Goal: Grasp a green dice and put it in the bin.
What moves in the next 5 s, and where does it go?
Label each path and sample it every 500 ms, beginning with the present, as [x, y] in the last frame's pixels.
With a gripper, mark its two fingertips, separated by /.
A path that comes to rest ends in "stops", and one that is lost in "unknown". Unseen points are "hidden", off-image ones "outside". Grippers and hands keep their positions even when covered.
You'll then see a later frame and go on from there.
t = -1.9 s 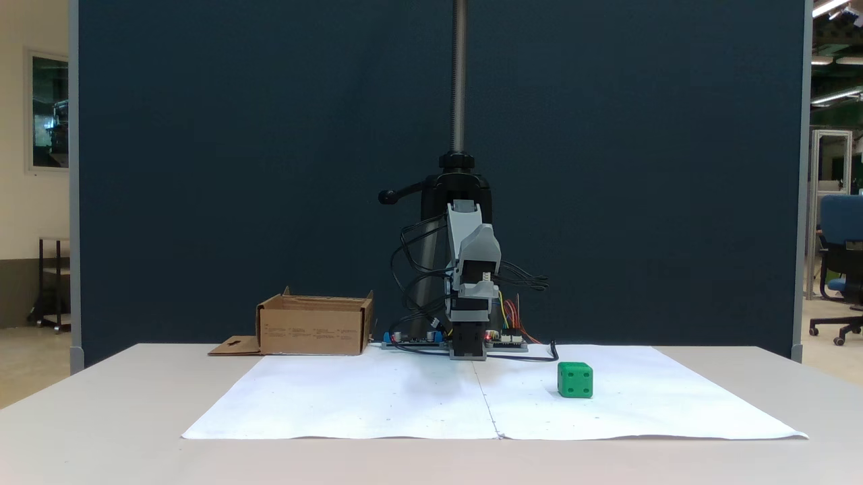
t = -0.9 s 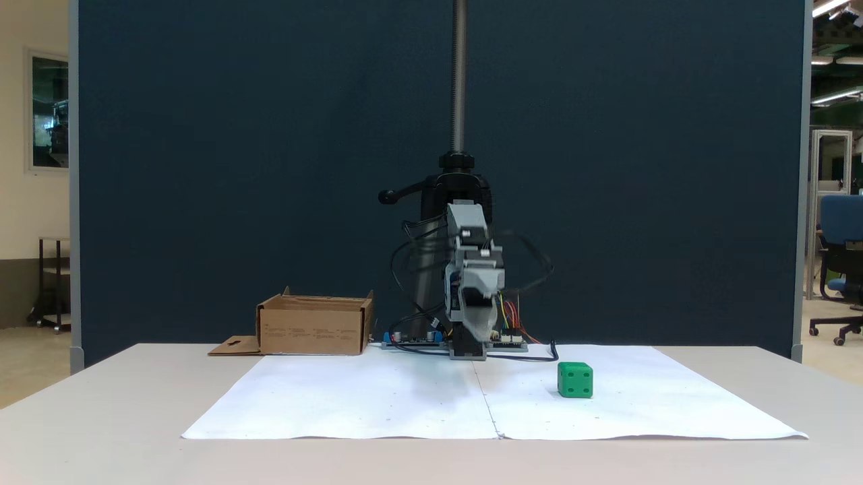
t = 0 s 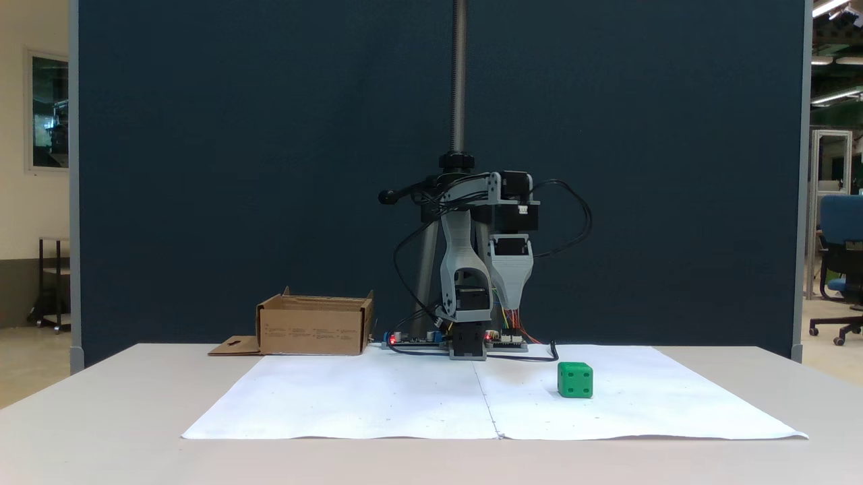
gripper: [525, 315]/[519, 313] [534, 345]/[528, 332] [546, 347]/[542, 337] [573, 365]/[564, 356] [588, 390]/[577, 378] [590, 393]/[581, 382] [588, 400]/[579, 387] [589, 406]/[580, 392] stops

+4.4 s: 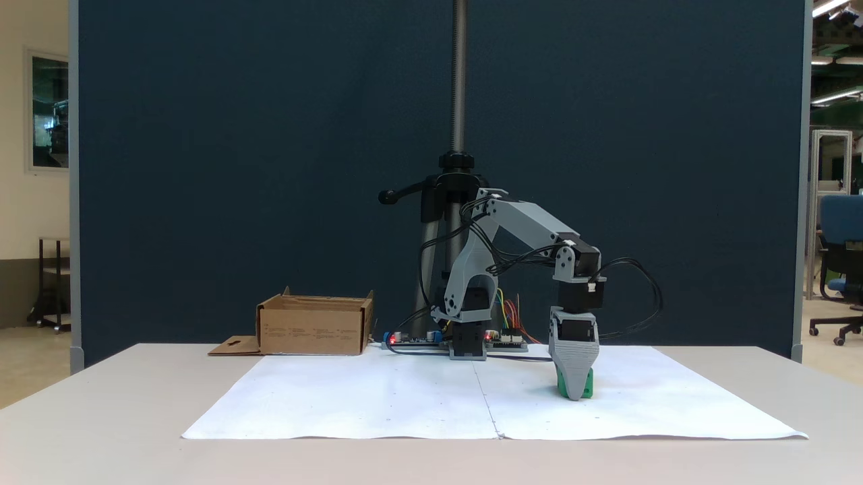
green dice: [574, 380] [573, 379] [529, 349] [440, 298] [371, 266] [336, 263] [321, 278] hidden hidden hidden hidden
gripper: [588, 408]/[580, 395] [586, 404]/[582, 397] [555, 387]/[557, 382] [426, 325]/[442, 328] [342, 270]/[359, 280] [311, 270]/[328, 278] [297, 280]/[314, 287] [283, 284]/[314, 295] [263, 250]/[293, 271] [339, 227]/[359, 258] [488, 289]/[482, 316]

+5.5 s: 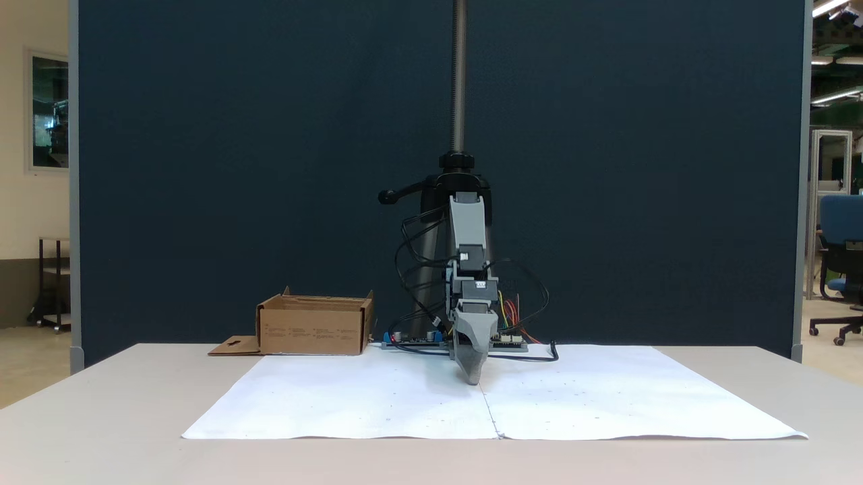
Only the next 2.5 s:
gripper: [489, 364]/[482, 383] [493, 295]/[488, 336] [487, 231]/[485, 274] [483, 224]/[482, 267] stops

